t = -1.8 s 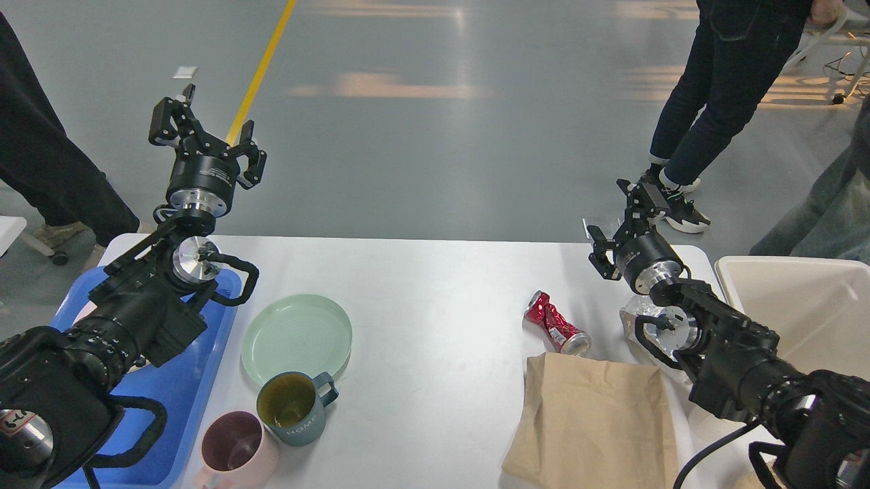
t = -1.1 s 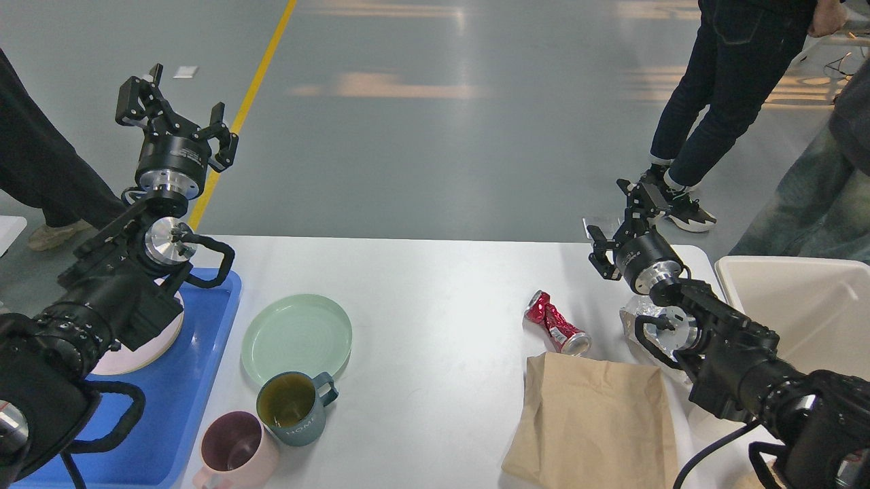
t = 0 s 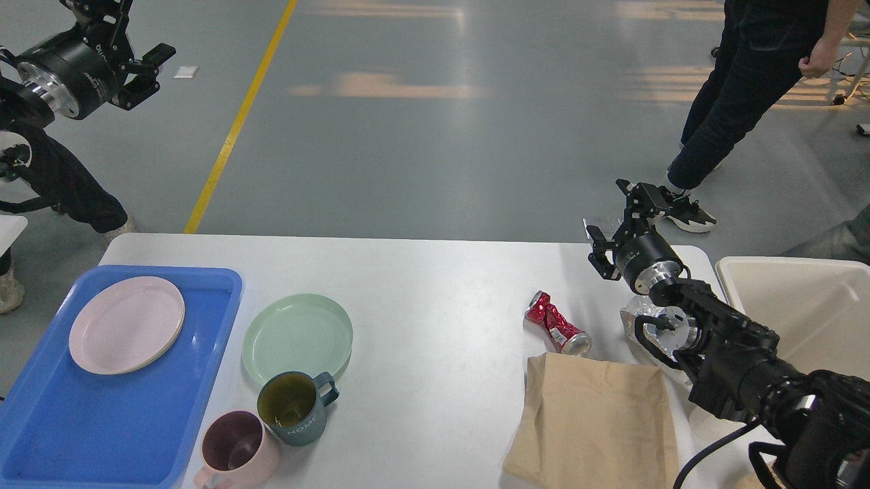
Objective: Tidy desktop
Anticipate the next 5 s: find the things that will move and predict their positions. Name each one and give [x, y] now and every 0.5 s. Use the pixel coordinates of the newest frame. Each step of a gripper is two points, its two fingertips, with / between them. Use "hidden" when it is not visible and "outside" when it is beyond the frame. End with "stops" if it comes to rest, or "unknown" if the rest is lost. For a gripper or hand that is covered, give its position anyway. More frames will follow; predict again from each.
robot's left gripper: outside/[170, 44] outside/[171, 49] [227, 98]/[182, 133] [183, 179]/[110, 188] [313, 310]/[252, 295] [349, 393]/[294, 369] [338, 435]/[284, 411] [345, 424]/[291, 401] [351, 417]/[299, 396] [338, 421]/[308, 409] [316, 411]/[310, 409]

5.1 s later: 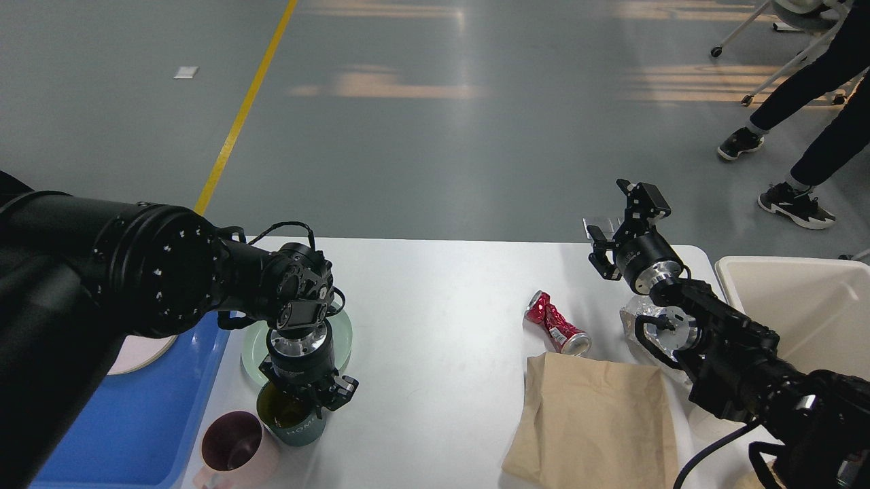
teal mug: [295, 409] [294, 413] [310, 391] [315, 353] [305, 316] [164, 298] [39, 315] [9, 376] [4, 406] [0, 431] [1, 430]
robot's left gripper: [312, 411]/[311, 411] [311, 411]/[311, 411] [324, 398]/[324, 398] [347, 319]/[347, 319] [327, 305]/[327, 305] [183, 281]/[183, 281] [3, 294]/[3, 294] outside outside outside outside

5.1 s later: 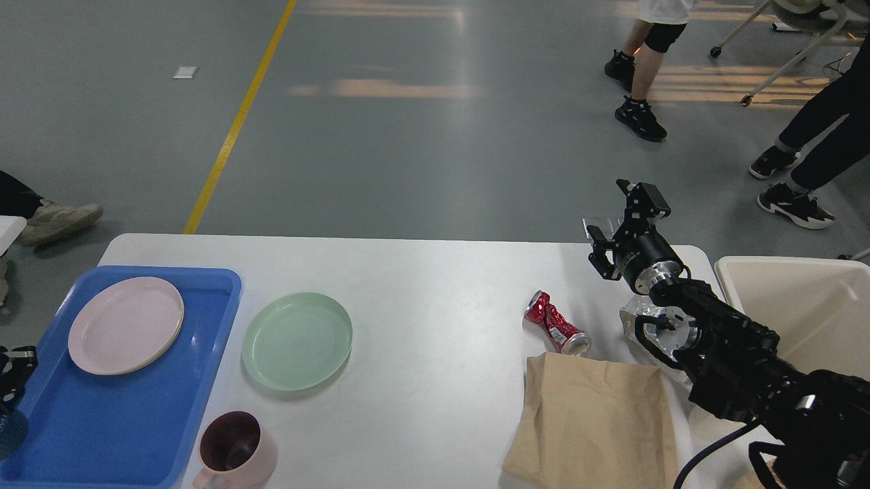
teal mug: [1, 429] [26, 428] stops
robot's left gripper: [1, 408]/outside [12, 409]/outside [55, 375]/outside [105, 235]/[24, 252] [257, 252]/[182, 244] [283, 380]/[215, 365] [289, 449]/[225, 438] [283, 468]/[221, 456] [280, 439]/[222, 426] [287, 442]/[229, 430] [289, 454]/[236, 444]

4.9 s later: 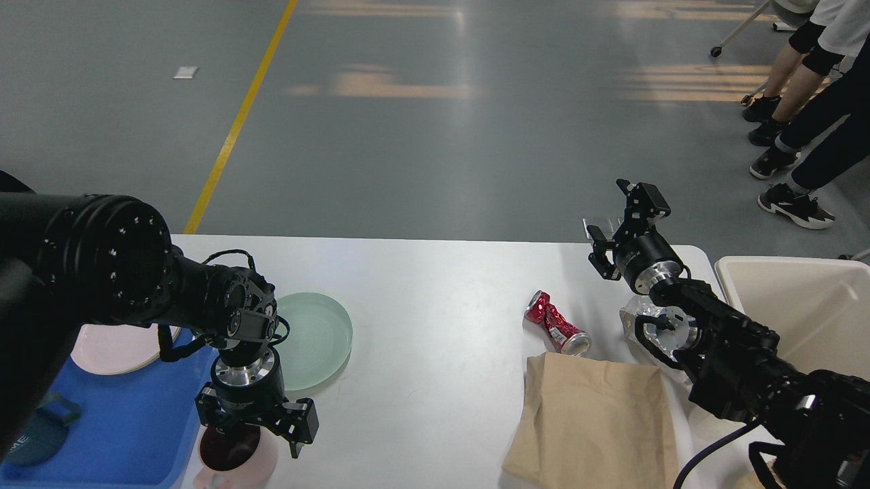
pink mug: [238, 452] [238, 455] [235, 460] [222, 448] [171, 436] [121, 423] [103, 435] [110, 434] stops
robot's left gripper: [289, 454]/[235, 443] [278, 450]/[261, 447] [265, 457]/[265, 457] [261, 429]/[261, 429] [193, 357]/[193, 357] [113, 381]/[112, 381] [130, 423]/[128, 424] [141, 421]/[117, 429] [162, 398]/[96, 417] [233, 285]/[168, 282] [309, 334]/[261, 305]

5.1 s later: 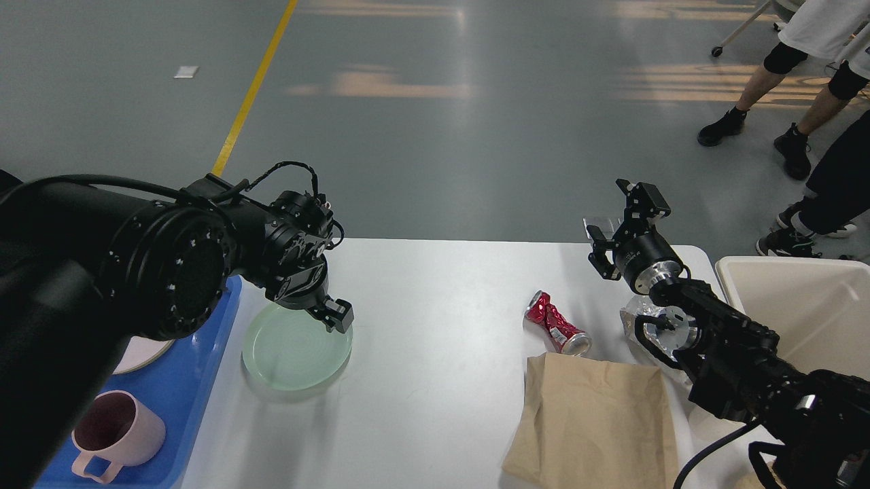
green plate: [298, 342] [298, 342] [298, 342] [298, 342] [298, 342] [299, 345] [302, 353] [307, 361] [334, 362] [342, 357] [301, 330]
robot's left gripper: [323, 328]/[277, 301] [359, 335]/[315, 315] [367, 351]/[320, 341] [361, 358]/[319, 351] [357, 357]/[333, 353] [345, 356]/[345, 356] [346, 360]/[346, 360] [356, 356]/[356, 356] [388, 348]/[388, 348] [385, 339]/[385, 339] [364, 300]/[364, 300]

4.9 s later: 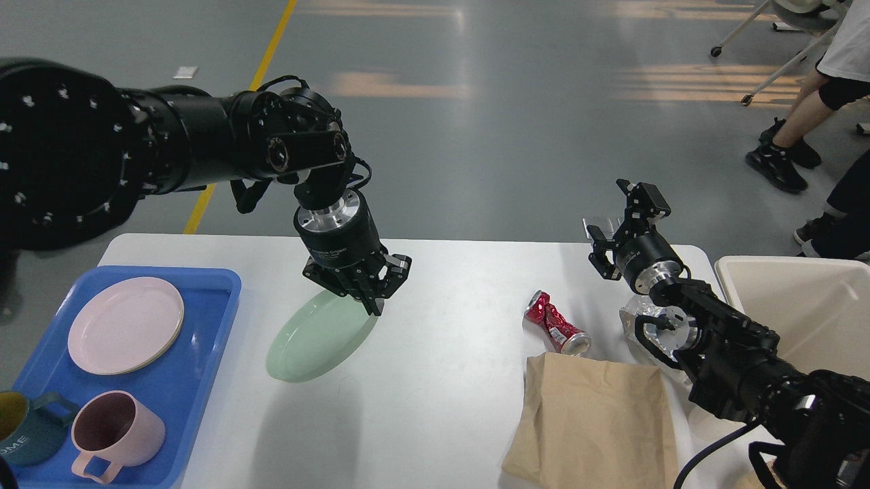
green plate: [324, 334] [209, 311] [109, 304] [42, 306] [21, 307] [51, 292] [92, 299] [123, 319] [123, 332] stops
robot's left gripper: [372, 306]/[372, 306] [272, 269]/[272, 269] [149, 259]/[149, 259] [84, 260]/[84, 260] [71, 263]/[71, 263] [96, 257]/[96, 257] [155, 266]/[155, 266] [168, 294]/[167, 294] [178, 305]/[152, 309] [191, 292]/[135, 302] [242, 211]/[186, 222]

